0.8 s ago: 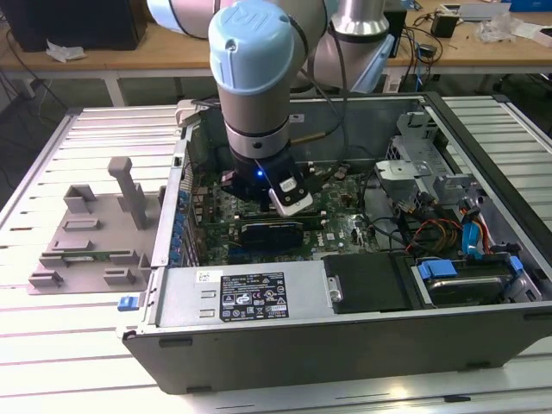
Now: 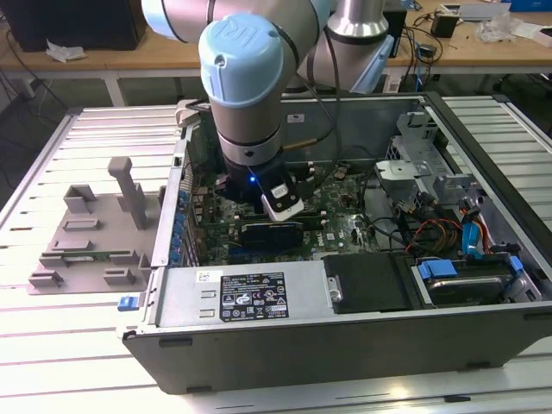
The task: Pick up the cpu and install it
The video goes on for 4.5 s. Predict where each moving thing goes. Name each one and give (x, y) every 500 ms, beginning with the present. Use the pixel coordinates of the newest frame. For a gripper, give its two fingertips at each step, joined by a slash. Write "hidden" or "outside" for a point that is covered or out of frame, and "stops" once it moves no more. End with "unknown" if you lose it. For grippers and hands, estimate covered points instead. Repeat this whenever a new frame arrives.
gripper: (260, 209)/(259, 209) (260, 210)/(259, 210) (260, 208)/(259, 208) (260, 207)/(259, 207) (260, 204)/(259, 204) (265, 212)/(265, 212) (270, 202)/(269, 202) (278, 197)/(278, 197) (288, 193)/(287, 193) (288, 187)/(288, 187)

